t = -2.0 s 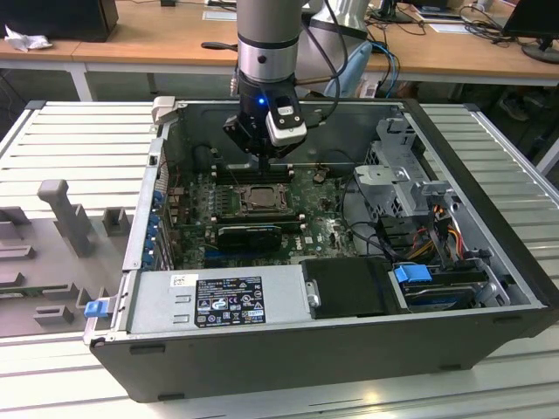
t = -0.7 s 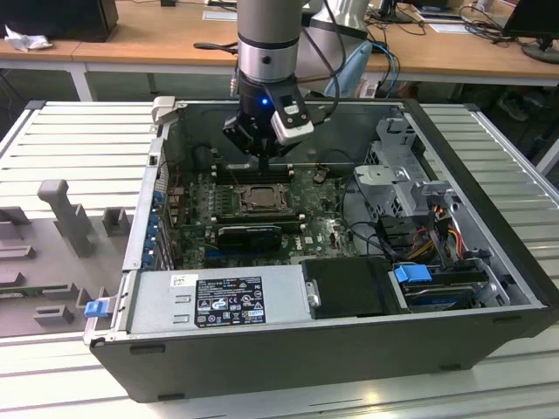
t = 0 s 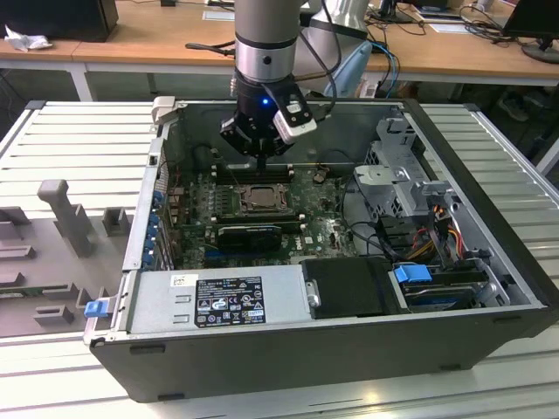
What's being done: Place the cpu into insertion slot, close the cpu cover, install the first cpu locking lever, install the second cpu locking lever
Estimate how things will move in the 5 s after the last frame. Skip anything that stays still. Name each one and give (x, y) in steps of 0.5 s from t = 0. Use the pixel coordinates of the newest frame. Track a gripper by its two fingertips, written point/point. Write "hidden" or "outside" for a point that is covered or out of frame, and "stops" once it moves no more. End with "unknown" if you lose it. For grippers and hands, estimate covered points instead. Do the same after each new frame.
metal cpu locking lever: (230, 172) (230, 172) (230, 172) (230, 172) (230, 172) (230, 172) (232, 172) (236, 172) (241, 171) (245, 172) (248, 174)
gripper: (259, 173)/(259, 173) (251, 173)/(251, 173) (241, 173)/(240, 173) (228, 174)/(228, 174) (218, 174)/(217, 174) (217, 168)/(217, 168) (219, 166)/(218, 166) (226, 166)/(226, 166) (233, 166)/(232, 166) (253, 167)/(252, 167) (254, 169)/(254, 170)

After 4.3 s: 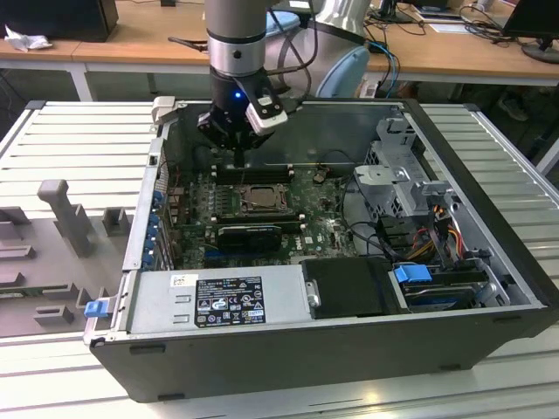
metal cpu locking lever: (244, 171) (247, 173) (250, 176) (253, 178) (256, 180) (258, 182) stops
gripper: (242, 166)/(242, 166) (254, 168)/(254, 168) (256, 171)/(255, 171) (260, 172)/(259, 172) (264, 174)/(264, 174) (267, 178)/(267, 178) (269, 181)/(269, 181) stops

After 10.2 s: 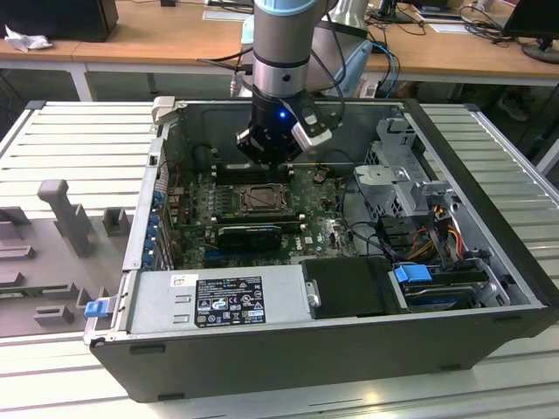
gripper: (272, 179)/(271, 179) (272, 179)/(272, 180) (272, 180)/(272, 180) (272, 181)/(272, 181) (273, 182)/(272, 182) (273, 183)/(272, 183) (273, 184)/(273, 184) (273, 185)/(273, 185) (273, 182)/(273, 182) (274, 187)/(274, 187) (275, 193)/(274, 193)

